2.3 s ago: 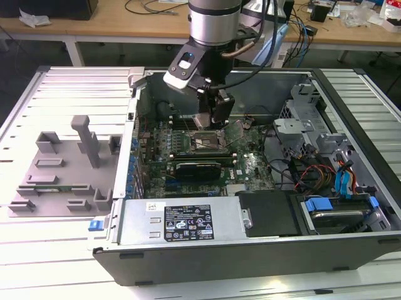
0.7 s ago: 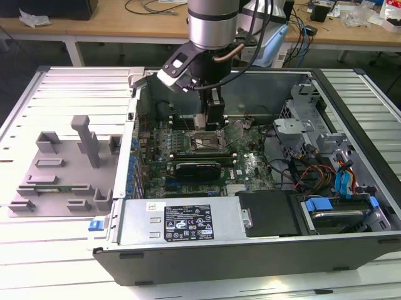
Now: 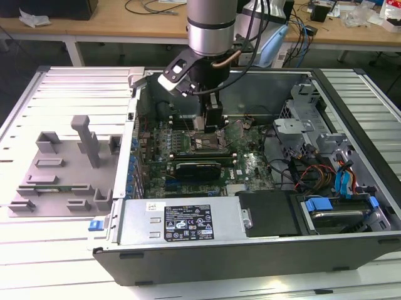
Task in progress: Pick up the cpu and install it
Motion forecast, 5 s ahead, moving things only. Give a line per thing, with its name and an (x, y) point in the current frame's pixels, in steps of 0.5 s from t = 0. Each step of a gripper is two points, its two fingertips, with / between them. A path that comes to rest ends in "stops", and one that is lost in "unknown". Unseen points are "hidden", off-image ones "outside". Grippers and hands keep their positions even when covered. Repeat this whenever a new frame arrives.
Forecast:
square silver CPU: (204, 123) (205, 125) (207, 127) (209, 128) (212, 129) (211, 130) (211, 131) (211, 133) (209, 134) stops
gripper: (209, 133)/(206, 120) (211, 136)/(208, 123) (213, 136)/(210, 123) (213, 137)/(210, 124) (217, 138)/(214, 124) (215, 139)/(213, 125) (215, 141)/(212, 127) (215, 141)/(212, 128) (213, 143)/(210, 130) (211, 143)/(208, 130) (210, 144)/(207, 131)

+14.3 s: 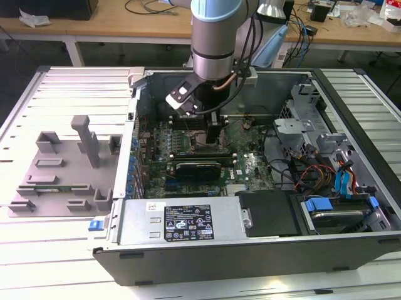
gripper: (211, 144)/(208, 129) (210, 138)/(209, 136) (209, 137)/(209, 137) (208, 137)/(208, 136) (208, 139)/(208, 138) stops

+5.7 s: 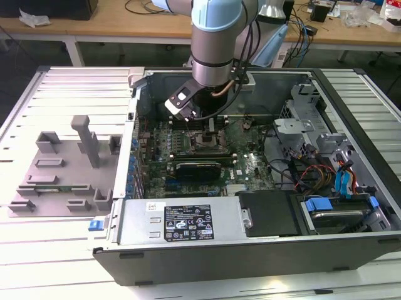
gripper: (207, 141)/(207, 141) (207, 140)/(207, 140) (207, 137)/(207, 136) (208, 129)/(208, 129) (209, 127)/(209, 127) (209, 127)/(209, 127) (209, 127)/(209, 126) (209, 124)/(209, 124) stops

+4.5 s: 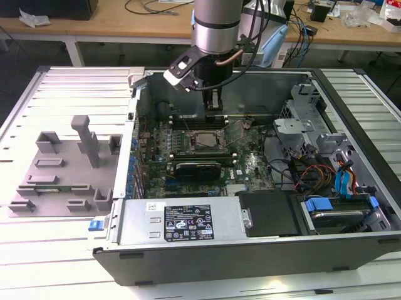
gripper: (209, 122)/(209, 122) (210, 122)/(210, 122) (212, 122)/(212, 122) (213, 122)/(213, 122) (215, 122)/(215, 122) (217, 122)/(217, 122) (219, 122)/(219, 122) (221, 122)/(221, 122) (225, 122)/(225, 122) (231, 122)/(231, 122) (236, 122)/(236, 121)

